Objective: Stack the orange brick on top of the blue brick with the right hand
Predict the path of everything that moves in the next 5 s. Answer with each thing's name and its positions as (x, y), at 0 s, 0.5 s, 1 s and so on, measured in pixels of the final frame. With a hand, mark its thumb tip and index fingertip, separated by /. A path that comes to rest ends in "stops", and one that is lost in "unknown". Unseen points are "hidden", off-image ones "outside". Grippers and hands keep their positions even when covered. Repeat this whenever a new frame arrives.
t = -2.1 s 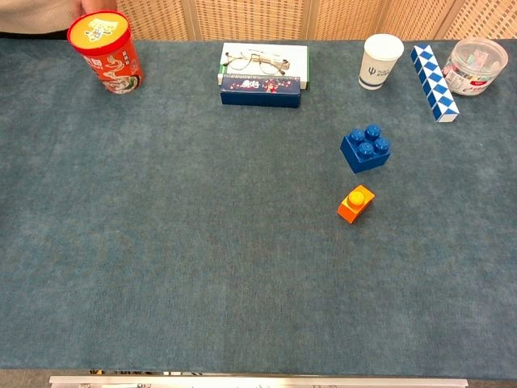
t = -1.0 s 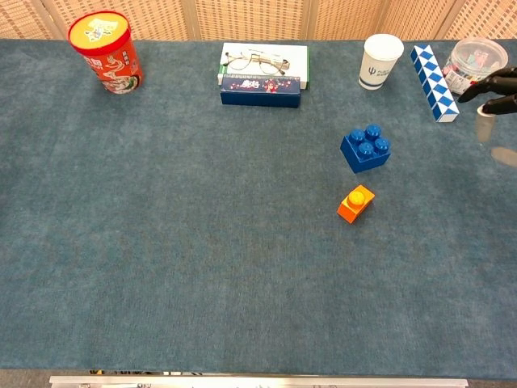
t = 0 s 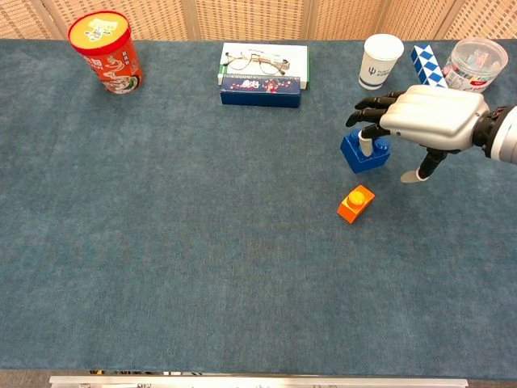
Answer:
orange brick: (356, 204) (356, 204) (356, 204) (356, 204) (356, 204) (357, 204) (355, 195) (351, 168) (355, 127) (365, 107) (373, 102)
right robot hand: (403, 179)/(367, 154) (392, 193)/(356, 171) (385, 201)/(350, 180) (381, 207)/(346, 187) (378, 210)/(343, 191) (374, 211)/(348, 194) (370, 203)/(351, 185) (366, 177)/(348, 155) (367, 138)/(355, 113) (376, 117)/(365, 92) (384, 111)/(373, 87)

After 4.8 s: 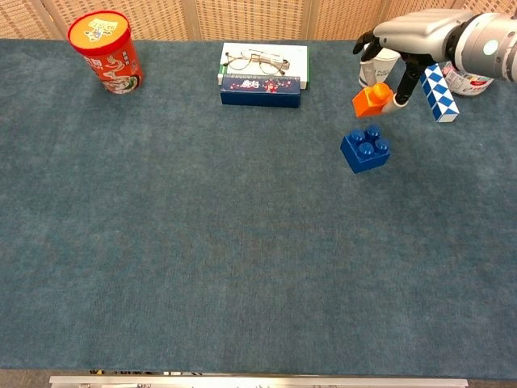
orange brick: (372, 100) (374, 105) (372, 112) (370, 117) (368, 122) (367, 124) (364, 125) (364, 124) (364, 124) (366, 128) (368, 131)
right robot hand: (384, 109)/(372, 85) (385, 113)/(373, 89) (384, 120)/(372, 96) (381, 124)/(368, 102) (378, 128)/(365, 106) (376, 130)/(363, 109) (373, 130)/(359, 110) (372, 129)/(358, 109) (372, 129)/(358, 109) (374, 132)/(359, 112) (376, 136)/(361, 117)

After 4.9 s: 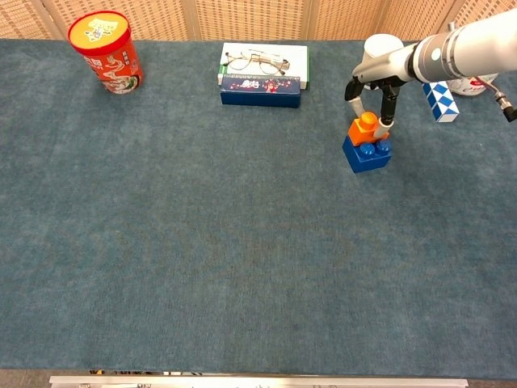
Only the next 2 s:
right robot hand: (376, 135)/(361, 116) (379, 140)/(363, 120) (378, 136)/(346, 106) (396, 128)/(354, 88) (476, 112)/(441, 62)

